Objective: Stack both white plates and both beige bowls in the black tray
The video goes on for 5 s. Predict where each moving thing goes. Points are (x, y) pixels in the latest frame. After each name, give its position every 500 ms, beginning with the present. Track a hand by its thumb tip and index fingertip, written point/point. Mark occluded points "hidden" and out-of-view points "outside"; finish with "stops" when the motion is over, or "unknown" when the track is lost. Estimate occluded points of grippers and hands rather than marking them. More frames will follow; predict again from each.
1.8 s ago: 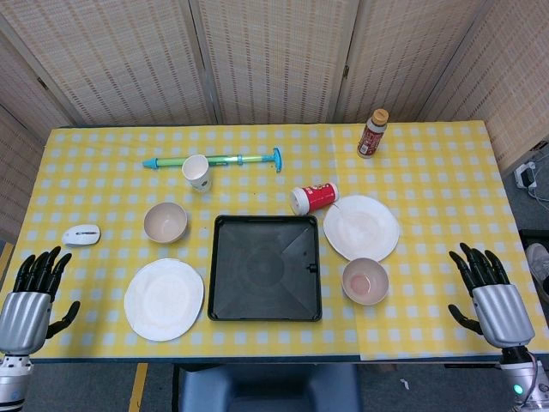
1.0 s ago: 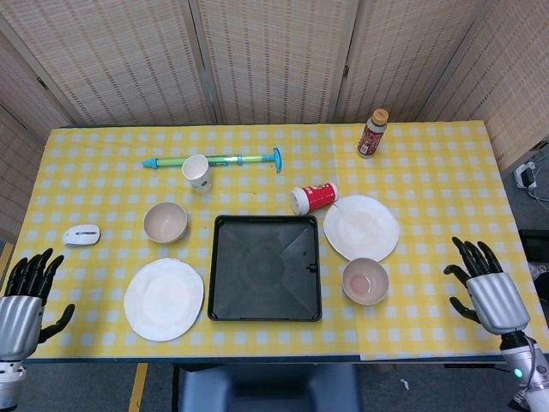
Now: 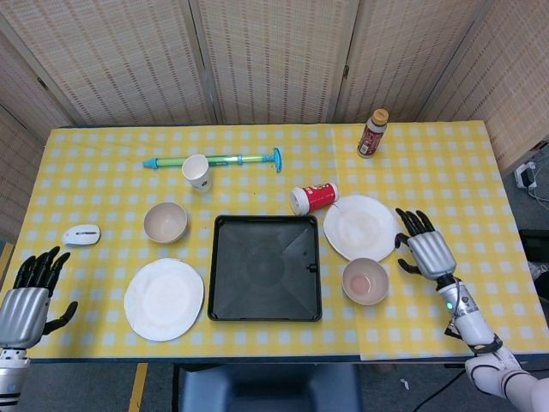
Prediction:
white plate: (361, 227) (361, 227) (361, 227) (361, 226) (364, 225) (353, 229) (307, 248) (274, 262) (264, 265) stops
left hand: (75, 302)/(69, 253) (73, 302)/(66, 253) (73, 302)/(65, 253) (72, 302)/(63, 253) (68, 302)/(60, 253) (66, 301)/(56, 252) (62, 301)/(50, 252) (57, 302)/(45, 253) (52, 301)/(38, 252) (55, 303)/(41, 253) (61, 307)/(49, 257)
right hand: (399, 260)/(397, 246) (384, 257)/(382, 244) (383, 257)/(380, 245) (381, 255)/(377, 245) (381, 252)/(379, 244) (375, 255)/(375, 248) (332, 274)/(330, 266) (298, 284)/(294, 277) (281, 284)/(275, 280) (283, 285)/(257, 263) (287, 298)/(262, 273)

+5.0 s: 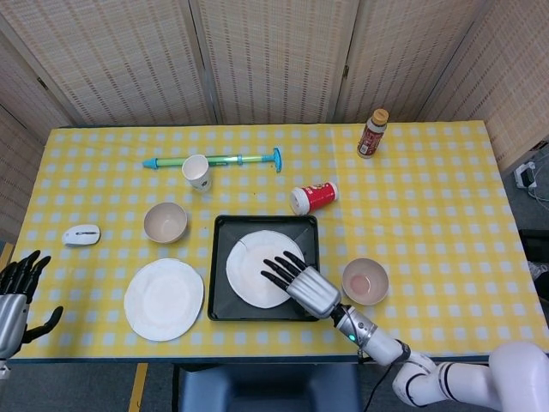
white plate: (164, 300) (164, 300) (164, 300) (164, 300) (164, 300) (164, 299) (165, 299) (165, 298) (167, 295) (162, 288) (181, 278)
left hand: (61, 307)/(49, 257) (78, 319)/(71, 269) (95, 332)/(94, 288) (116, 350)/(120, 325) (131, 350)/(135, 334) (143, 344)/(146, 331) (149, 339)/(153, 326) (154, 338)/(159, 325) (160, 334)/(160, 329) (154, 327)/(152, 323) (171, 318)/(170, 314)
right hand: (287, 298)/(262, 273) (361, 314)/(344, 274) (419, 327)/(408, 275) (415, 327)/(402, 275) stops

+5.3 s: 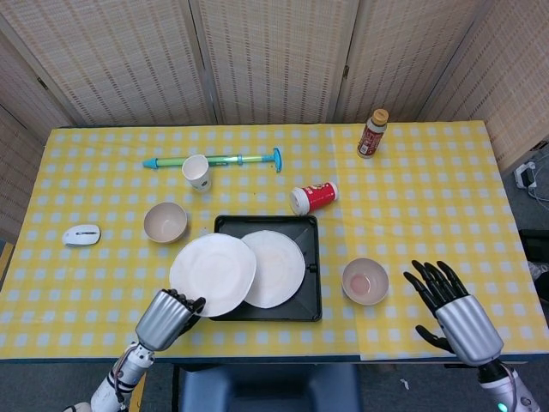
white plate: (213, 275) (258, 277) (262, 264) (264, 267) stops
beige bowl: (166, 222) (166, 222) (166, 222) (166, 222) (166, 222) (166, 222) (166, 222) (166, 222) (165, 222) (169, 223) (181, 230)
left hand: (201, 313)/(200, 310) (243, 316)/(245, 310) (251, 299)/(256, 292) (254, 298)/(260, 287) (247, 301)/(262, 276) (220, 288)/(233, 264) (162, 253)/(162, 242) (162, 248)/(162, 236) (163, 245)/(162, 235) (168, 246)/(167, 241) (178, 254)/(177, 249)
right hand: (417, 326)/(404, 273) (427, 321)/(420, 266) (436, 318)/(434, 262) (438, 319)/(437, 263) (436, 325)/(433, 270) (431, 333)/(425, 277) (426, 336)/(417, 280) (426, 330)/(418, 274) (429, 326)/(421, 271) (427, 327)/(419, 272) (423, 332)/(413, 277)

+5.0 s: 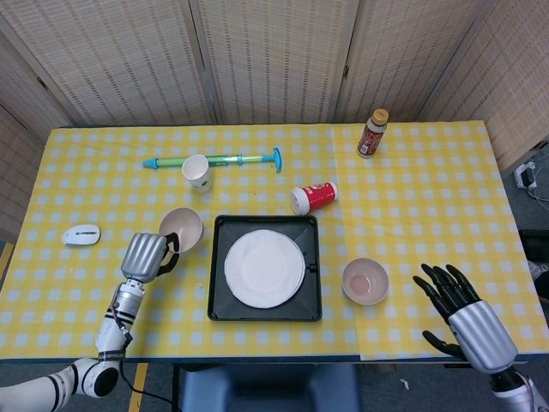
beige bowl: (181, 230) (222, 263) (252, 271) (259, 263) (269, 266) stops
left hand: (178, 254)/(177, 249) (208, 288)/(210, 280) (241, 296)/(243, 288) (249, 285)/(250, 279) (257, 289)/(264, 272) (235, 295)/(250, 252) (140, 300)/(138, 250) (75, 307)/(62, 262) (64, 309)/(50, 266) (65, 308)/(52, 264) (69, 309)/(56, 264)
right hand: (423, 332)/(413, 277) (426, 344)/(417, 290) (437, 347)/(431, 293) (438, 342)/(434, 286) (436, 342)/(430, 286) (434, 344)/(426, 288) (421, 343)/(406, 289) (402, 327)/(387, 294) (389, 314)/(379, 297) (381, 307)/(375, 296) (374, 301)/(372, 295)

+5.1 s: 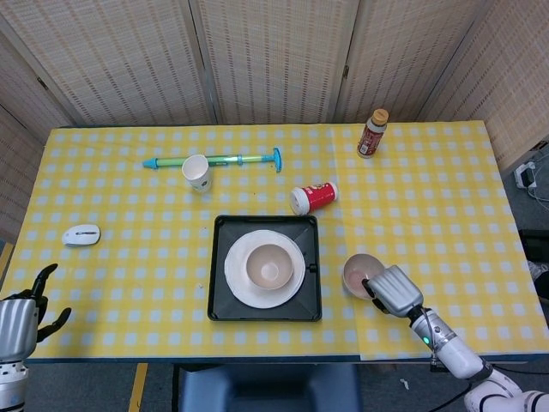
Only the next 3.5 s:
beige bowl: (365, 276) (359, 273) (346, 269) (302, 262) (269, 263) stops
left hand: (70, 309)/(57, 264) (69, 309)/(56, 265) (66, 310)/(54, 266) (60, 313)/(47, 268) (56, 314)/(37, 265) (59, 317)/(38, 263) (60, 318)/(40, 263) (68, 322)/(55, 268)
right hand: (373, 300)/(371, 294) (371, 297)/(368, 291) (358, 292)/(353, 284) (312, 283)/(305, 272) (279, 283)/(272, 271) (278, 282)/(269, 269) (290, 281)/(276, 262) (372, 285)/(361, 250)

